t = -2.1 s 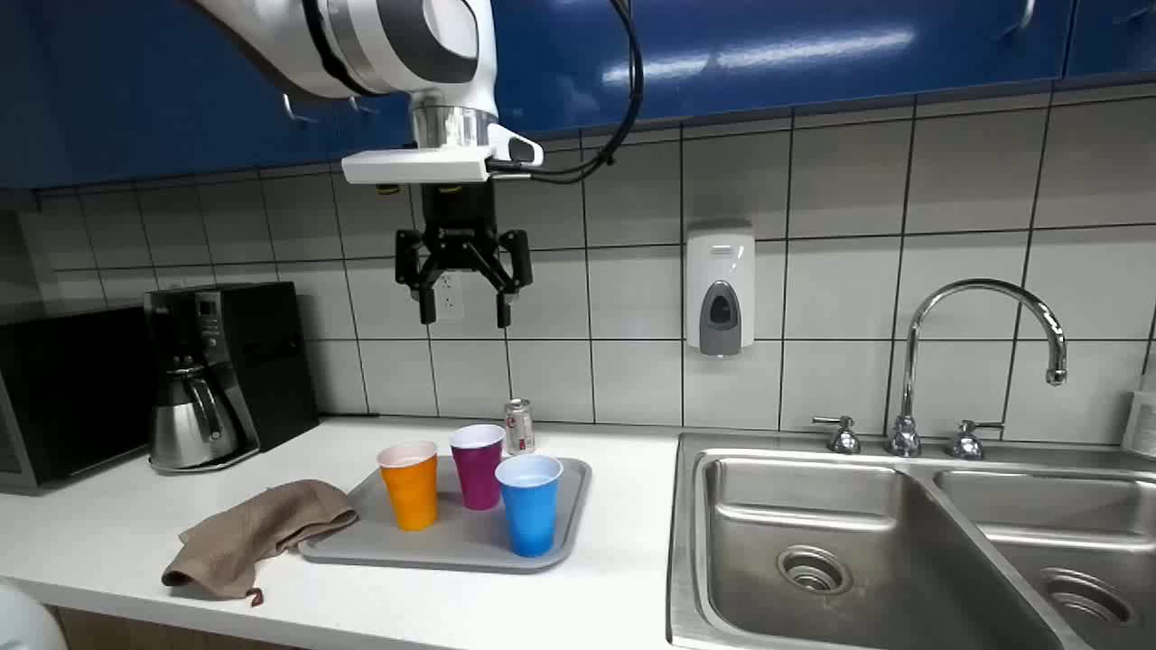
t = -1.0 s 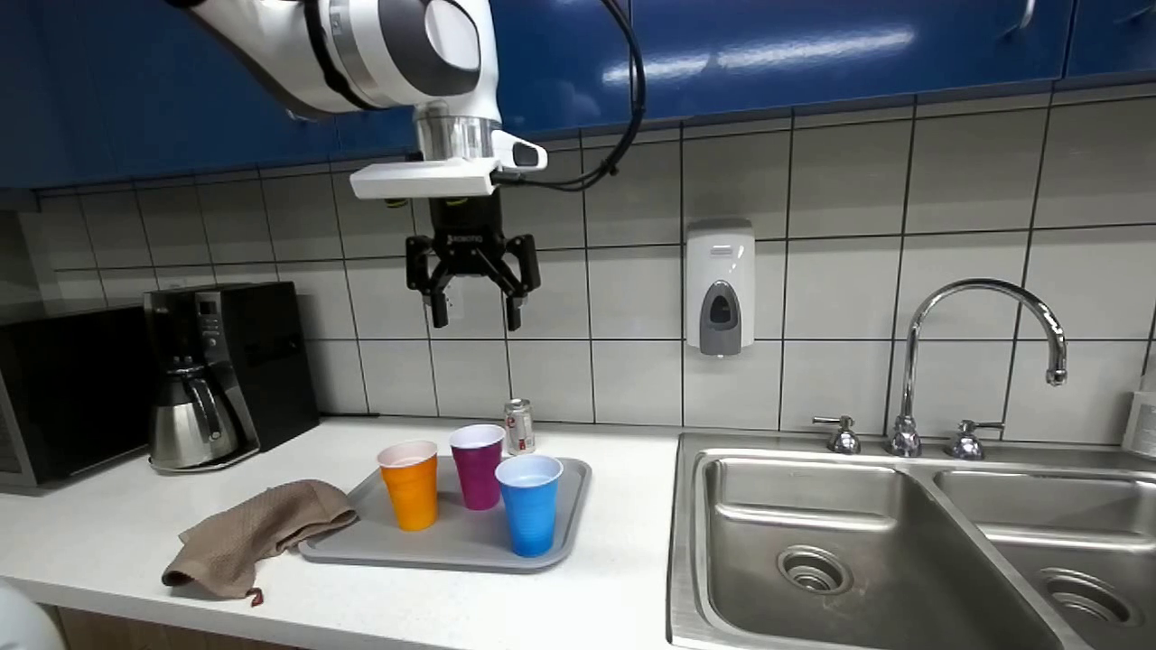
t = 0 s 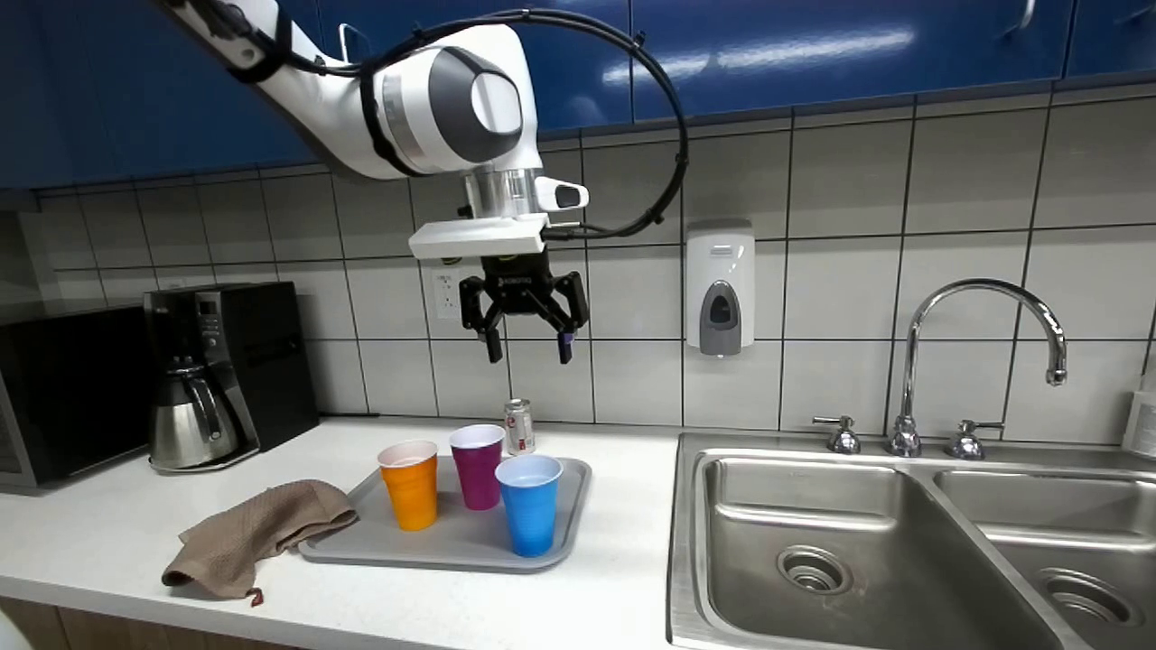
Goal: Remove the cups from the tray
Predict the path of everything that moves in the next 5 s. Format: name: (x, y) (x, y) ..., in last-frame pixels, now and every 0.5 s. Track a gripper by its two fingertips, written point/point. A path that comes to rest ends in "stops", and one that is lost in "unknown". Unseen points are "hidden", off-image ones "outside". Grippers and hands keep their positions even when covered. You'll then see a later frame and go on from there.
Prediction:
blue plastic cup: (529, 502) (529, 502) (529, 502) (529, 502) (529, 502) (529, 502) (529, 502) (529, 502) (537, 501) (540, 493) (542, 466)
gripper: (565, 360)/(499, 361) (582, 379)/(518, 380) (587, 406)/(524, 406) (590, 427)/(529, 427) (592, 446)/(531, 445) (591, 463)/(531, 462) (594, 477)/(535, 477) (590, 494)/(542, 493) (575, 499)/(561, 498) (568, 491)/(565, 491) (566, 459)/(563, 459)

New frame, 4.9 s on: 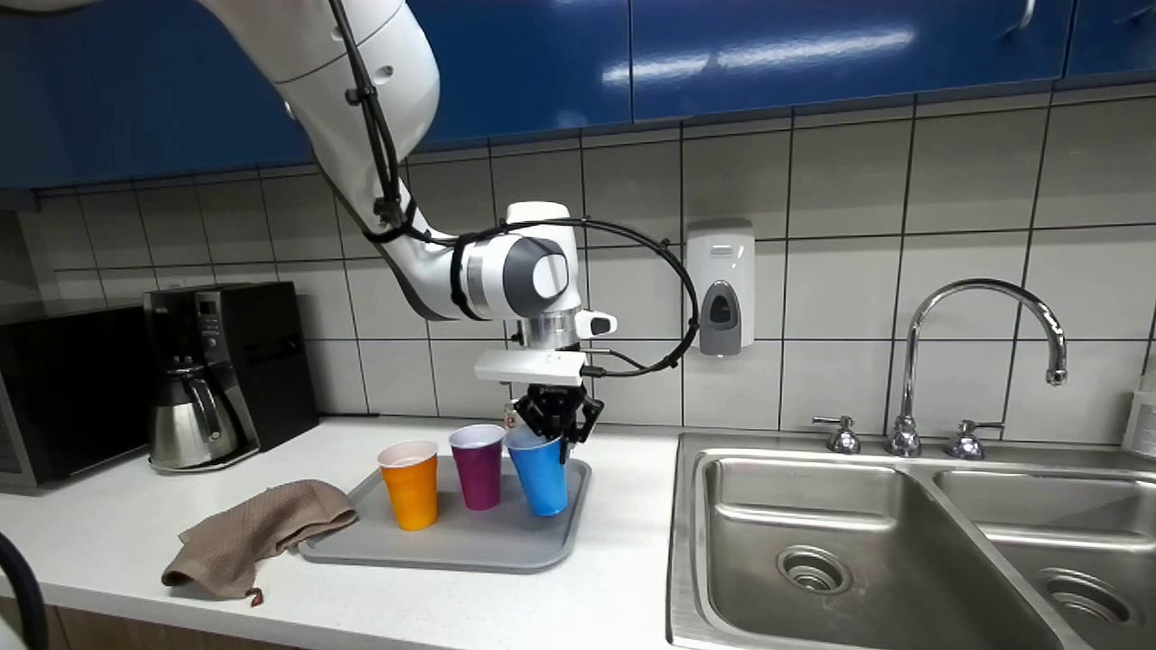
blue plastic cup: (540, 469) (558, 442) (578, 438) (597, 449) (604, 472) (612, 495) (618, 515) stops
gripper: (566, 464)/(563, 464) (577, 432)/(574, 431) (610, 431)/(606, 430) (625, 443)/(622, 442) (633, 469)/(629, 468) (643, 494)/(639, 493) (653, 508)/(639, 505) (676, 504)/(626, 494) (689, 468)/(624, 458) (684, 433)/(619, 425) (648, 413)/(586, 407)

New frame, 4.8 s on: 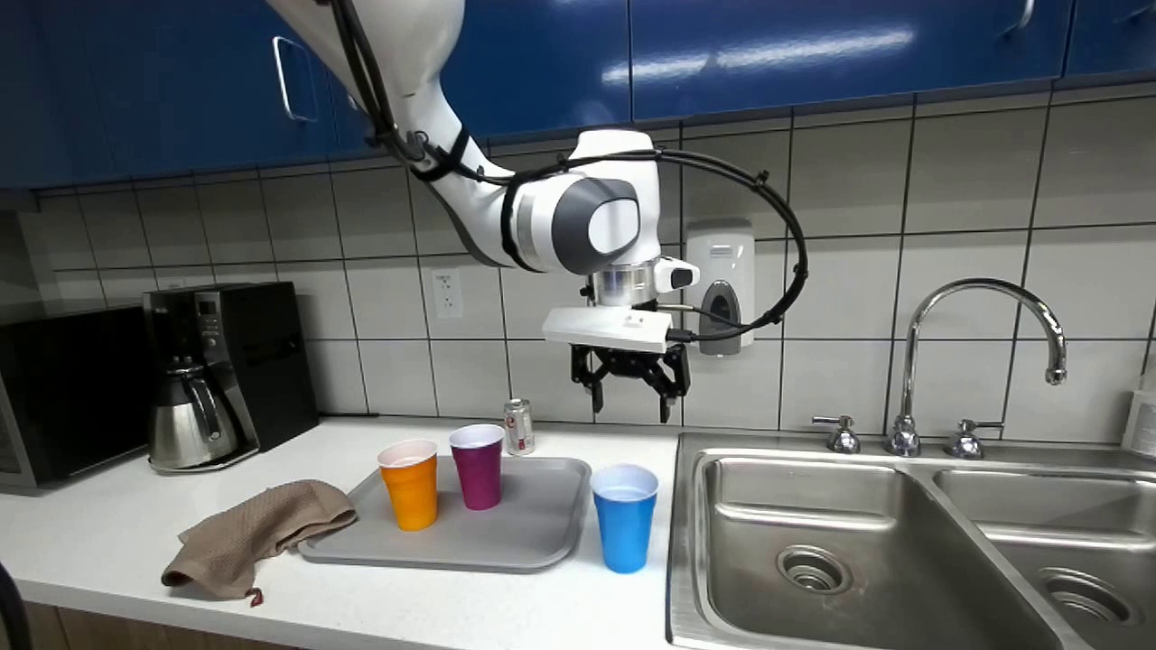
gripper: (664, 420)/(602, 413) (621, 408)/(562, 402) (577, 403)/(519, 399) (542, 407)/(486, 404) (534, 419)/(480, 418) (535, 434)/(481, 432) (536, 445)/(483, 445) (531, 455)/(487, 455) (514, 460)/(501, 460) (508, 455)/(506, 455) (515, 440)/(512, 440)

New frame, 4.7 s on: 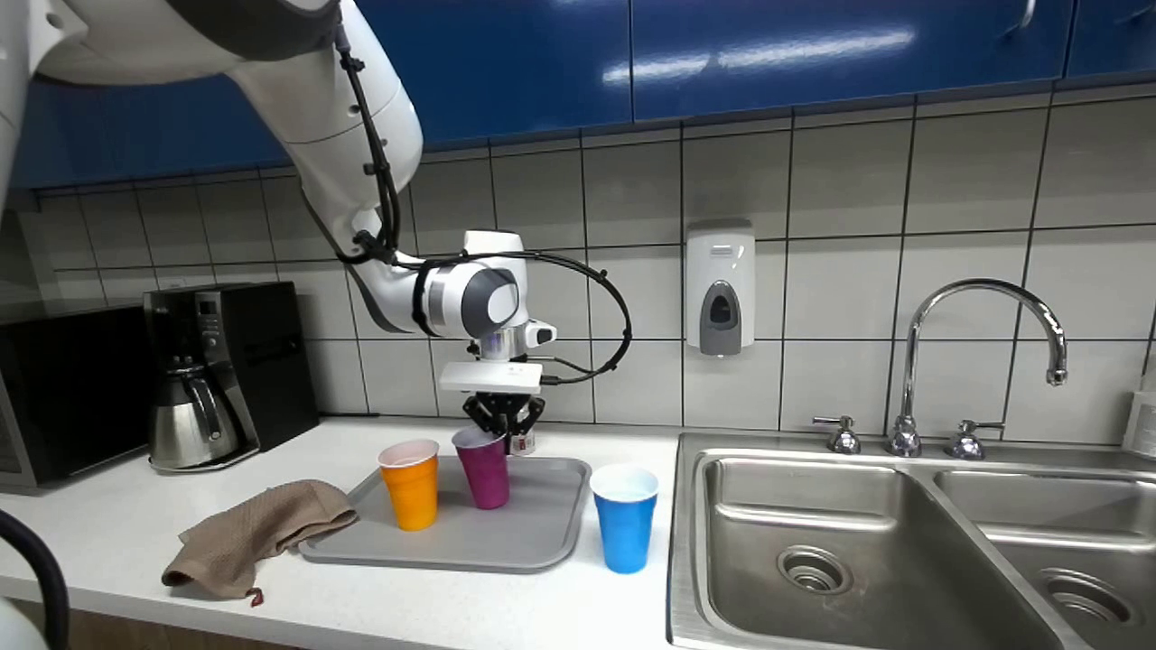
purple plastic cup: (484, 466) (501, 452) (517, 439) (534, 427) (559, 434) (583, 442) (605, 450) (613, 451) stops
gripper: (509, 453)/(506, 453) (519, 430)/(516, 430) (532, 413)/(529, 413) (560, 417)/(557, 416) (586, 425)/(584, 425) (612, 433)/(609, 433) (629, 443)/(627, 443) (639, 446)/(635, 446) (657, 448)/(624, 444) (668, 439)/(618, 433) (670, 422)/(619, 416)

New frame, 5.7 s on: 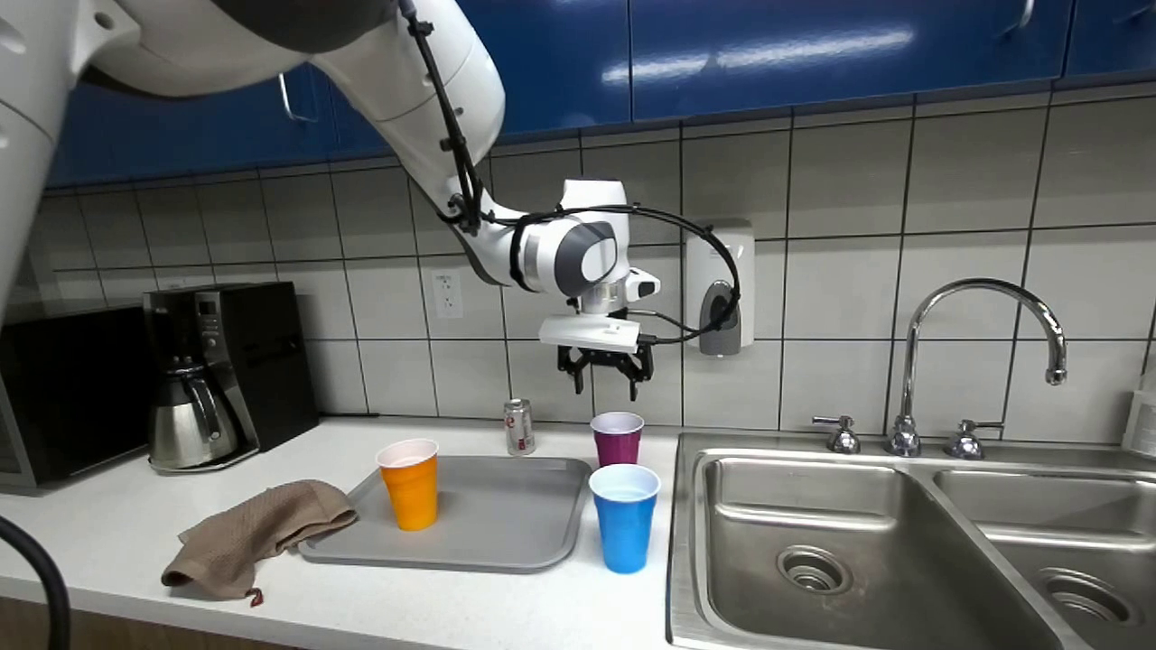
gripper: (634, 398)/(583, 394) (588, 398)/(537, 395) (547, 404)/(495, 401) (513, 415)/(459, 413) (480, 427)/(424, 426) (461, 449)/(402, 449) (457, 469)/(397, 469) (455, 484)/(393, 483) (443, 492)/(396, 492) (419, 496)/(408, 496) (412, 494)/(410, 494)

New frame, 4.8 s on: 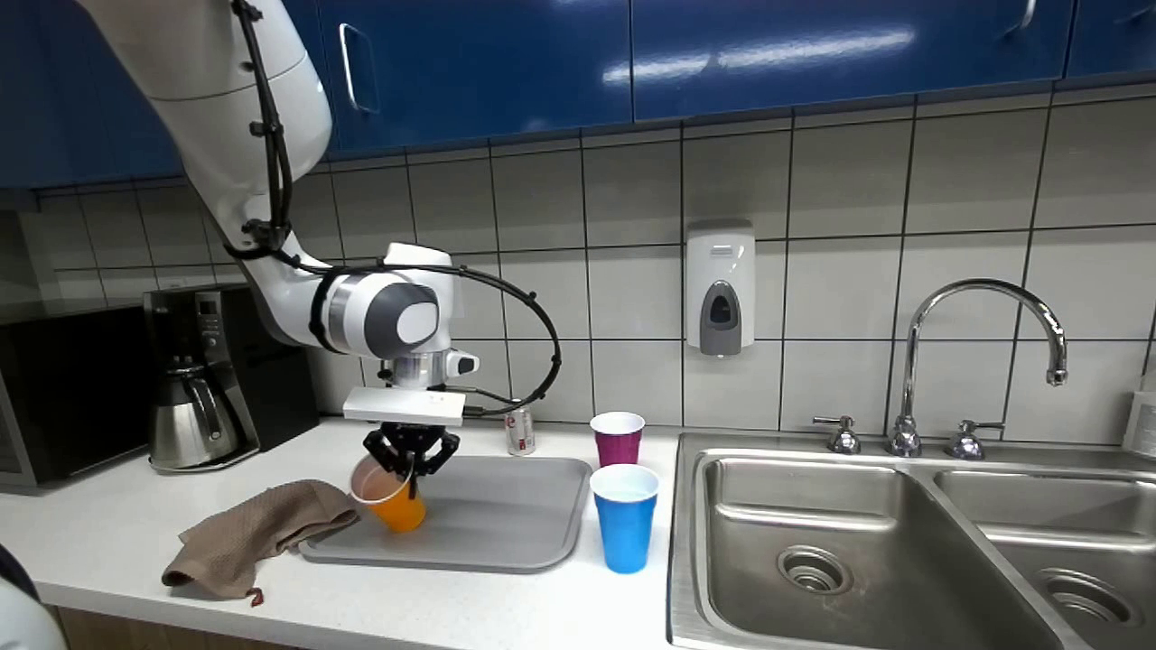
orange plastic cup: (390, 491) (388, 478) (391, 460) (398, 458) (409, 467) (419, 475) (422, 489) (423, 505) (424, 520) (428, 536) (432, 554)
gripper: (412, 496)/(410, 496) (411, 484)/(409, 484) (414, 464)/(412, 464) (419, 456)/(417, 456) (437, 463)/(435, 462) (448, 476)/(445, 476) (450, 490)/(448, 489) (454, 505)/(452, 505) (452, 520)/(450, 519) (455, 533)/(453, 533) (458, 550)/(456, 550)

